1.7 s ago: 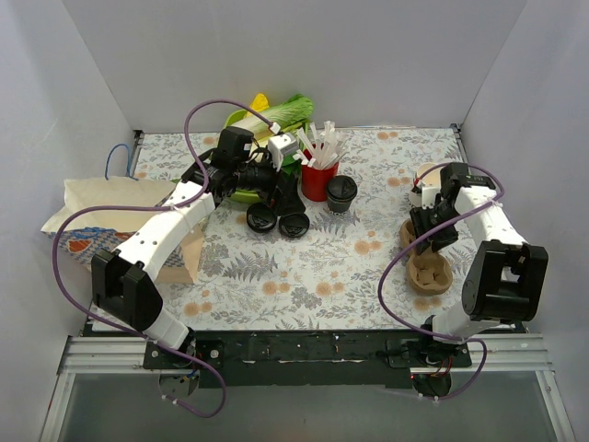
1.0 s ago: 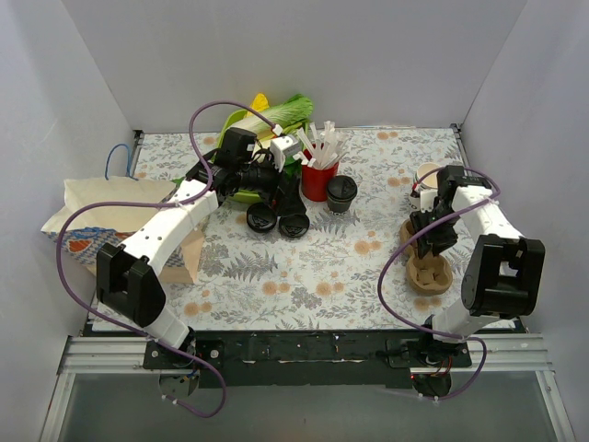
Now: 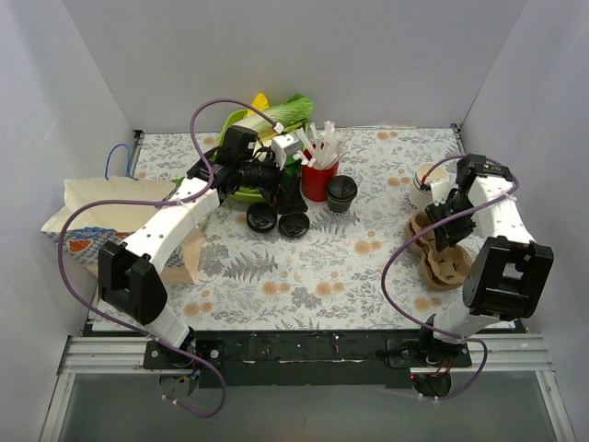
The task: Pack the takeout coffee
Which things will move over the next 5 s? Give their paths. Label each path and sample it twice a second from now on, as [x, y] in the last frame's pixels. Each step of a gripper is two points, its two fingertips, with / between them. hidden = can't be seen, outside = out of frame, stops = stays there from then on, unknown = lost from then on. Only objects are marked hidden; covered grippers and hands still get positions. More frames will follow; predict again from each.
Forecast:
checkered paper bag: [129, 230] [129, 230] [129, 230] [129, 230] [130, 232] [132, 234] [134, 236] [146, 241] [180, 246] [208, 245] [210, 241]
brown pulp cup carrier: [440, 250] [450, 256] [417, 244] [387, 266] [382, 275] stops
brown pulp cup carrier: [438, 255] [448, 263] [455, 265] stops
robot's left gripper: [291, 189]/[308, 208] [295, 186]/[310, 205] [292, 158]/[308, 182] [148, 77]/[192, 98] [89, 138]/[129, 156] [130, 159]/[153, 189] [153, 177]/[168, 202] [187, 199]/[195, 216] [224, 204]/[230, 218] [255, 173]/[269, 191] [178, 145]/[204, 166]
robot's right gripper: [440, 250]/[449, 247] [462, 244]/[470, 240] [430, 243]/[435, 235] [382, 269]/[382, 261] [382, 287]/[381, 261] [359, 269]/[360, 242] [345, 255]/[345, 228] [317, 233]/[317, 207] [304, 243]/[301, 216] [299, 233]/[294, 204] [235, 219]/[233, 196]

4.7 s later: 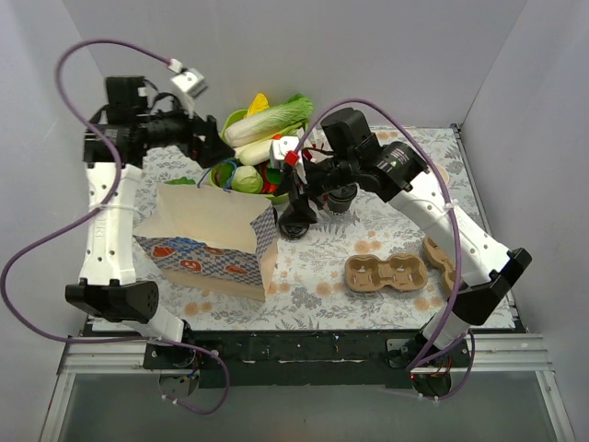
checkered paper bag: [210, 241] [210, 241] [212, 244] [223, 242] [233, 247] [235, 250] [237, 251] [242, 243] [244, 246] [245, 250] [246, 251]
robot's left gripper: [214, 131]/[236, 152] [178, 165]/[200, 190] [204, 185]/[212, 211] [222, 188]/[229, 206] [216, 198]/[224, 212] [209, 204]/[214, 210] [223, 213]/[224, 214] [223, 211]/[223, 212] [226, 208]/[226, 210] [227, 218]/[228, 219] [227, 220]/[228, 221]
robot's right gripper: [276, 221]/[273, 194] [221, 239]/[220, 224] [254, 250]/[252, 236] [272, 236]/[269, 223] [286, 237]/[283, 226] [287, 237]/[284, 225] [287, 236]/[284, 224] [340, 209]/[352, 169] [389, 288]/[392, 262] [400, 276]/[394, 254] [398, 278]/[390, 259]

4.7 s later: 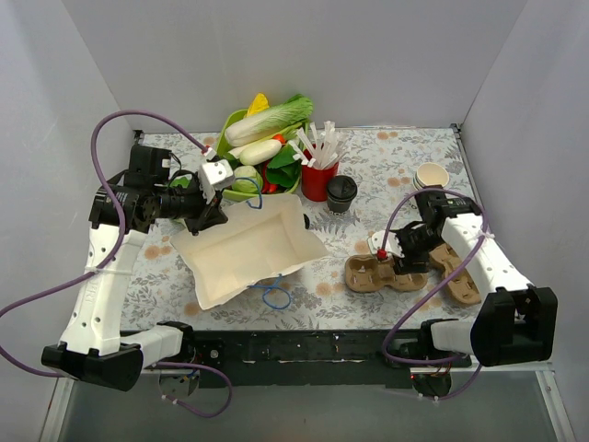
checkered paper bag: [247, 250] [246, 251] [246, 251] [244, 252] [243, 252] [242, 252] [242, 252] [244, 254] [257, 259] [268, 257] [277, 266]
brown pulp cup carrier: [386, 274] [386, 274] [386, 274] [384, 273] [382, 272] [382, 270] [382, 269] [380, 252] [353, 198] [291, 204] [273, 247]
robot's left gripper: [228, 218]/[228, 219] [227, 220]/[228, 221] [226, 221]/[227, 222] [226, 222]/[226, 223] [226, 223]/[227, 224] [226, 225]/[227, 226] [226, 226]/[227, 227] [227, 226]/[228, 227] [238, 229]/[238, 230] [247, 222]/[247, 223] [252, 225]/[252, 226]
robot's right gripper: [401, 274]/[393, 252] [396, 276]/[389, 260] [392, 280]/[387, 264] [389, 278]/[385, 262] [384, 279]/[381, 264] [385, 278]/[384, 262] [384, 277]/[384, 262] [385, 274]/[385, 264] [365, 194]/[367, 179] [294, 210]/[290, 193] [273, 257]/[267, 242]

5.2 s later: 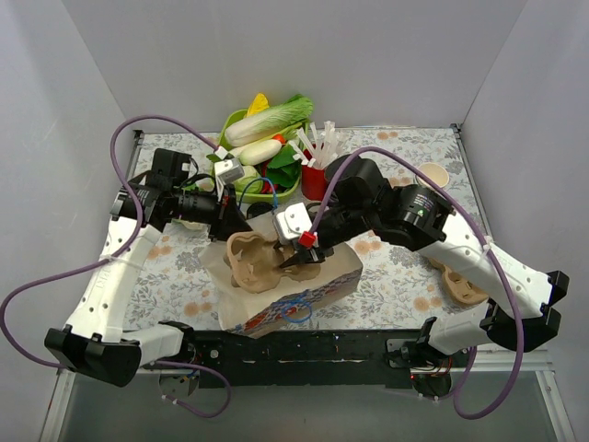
checkered paper bag: [281, 274] [299, 276] [308, 278] [308, 278] [308, 278] [308, 278] [311, 275] [313, 273] [313, 274] stops
brown pulp cup carrier: [273, 261] [298, 267] [305, 272] [308, 273] [310, 275] [311, 277] [313, 280] [315, 282] [315, 283] stops
robot's left gripper: [258, 235]/[258, 236] [275, 235]/[276, 239] [274, 195]/[283, 214] [257, 179]/[271, 194] [241, 173]/[258, 187] [240, 175]/[257, 189] [238, 178]/[255, 191] [237, 180]/[254, 192] [237, 182]/[254, 194] [236, 181]/[254, 194] [241, 190]/[255, 205]
robot's right gripper: [279, 263]/[273, 248] [303, 269]/[298, 255] [310, 270]/[305, 256] [313, 267]/[310, 255] [317, 276]/[313, 265] [316, 283]/[312, 272] [319, 288]/[314, 278] [321, 293]/[316, 283] [322, 295]/[316, 283] [325, 296]/[311, 266] [307, 262]/[296, 226]

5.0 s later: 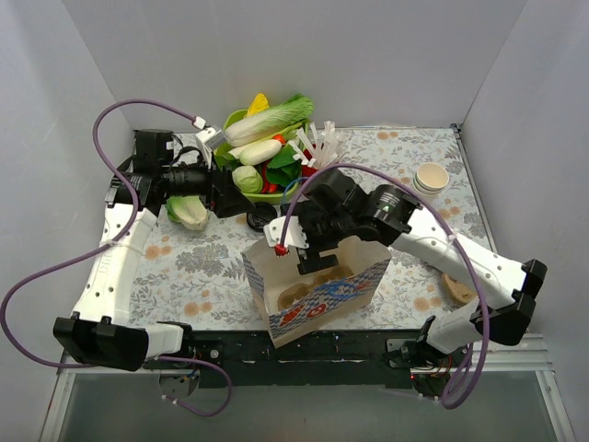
checkered paper bag: [315, 278] [315, 278] [314, 278] [304, 278] [254, 258] [257, 264] stops
brown pulp cup carrier: [316, 286] [316, 286] [315, 287] [309, 289] hidden [261, 279] stops
robot's left gripper: [241, 191]/[255, 205] [269, 208]/[276, 229] [287, 230]/[289, 238] [265, 232]/[266, 233] [229, 213]/[230, 215] [228, 198]/[234, 217] [232, 200]/[241, 221] [233, 202]/[244, 223] stops
robot's right gripper: [307, 260]/[296, 223] [336, 189]/[352, 147] [376, 169]/[403, 141] [364, 197]/[383, 173] [354, 196]/[369, 178] [349, 191]/[364, 170] [341, 185]/[350, 161] [341, 192]/[344, 168] [338, 196]/[339, 172] [340, 199]/[341, 175] [340, 199]/[342, 177]

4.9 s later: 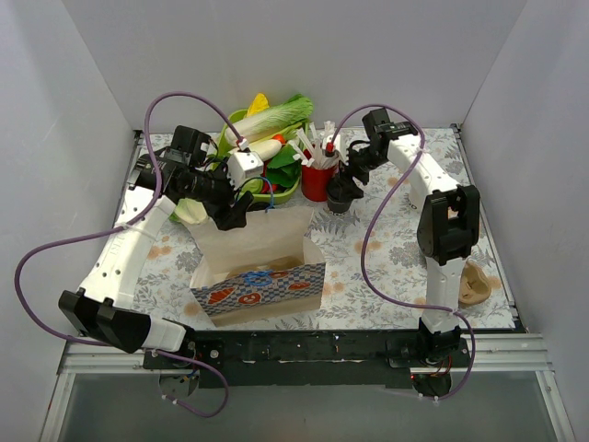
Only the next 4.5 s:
black lidded coffee cup: [340, 194] [345, 202] [361, 237] [369, 252] [374, 257] [375, 258] [375, 258] [375, 258] [375, 252] [356, 192]
robot's left gripper: [234, 203]/[246, 224] [237, 205]/[248, 226] [239, 211]/[250, 231] [240, 214]/[250, 234] [240, 216]/[250, 236] [241, 215]/[251, 235] [241, 216]/[251, 236] [241, 216]/[251, 236] [245, 207]/[256, 227] [248, 160]/[264, 184]
robot's right gripper: [340, 199]/[342, 177] [345, 204]/[346, 183] [361, 237]/[362, 215] [370, 257]/[368, 234] [378, 261]/[373, 237] [381, 264]/[374, 238] [382, 266]/[374, 239] [382, 266]/[374, 240] [383, 267]/[376, 242] [366, 203]/[368, 173]

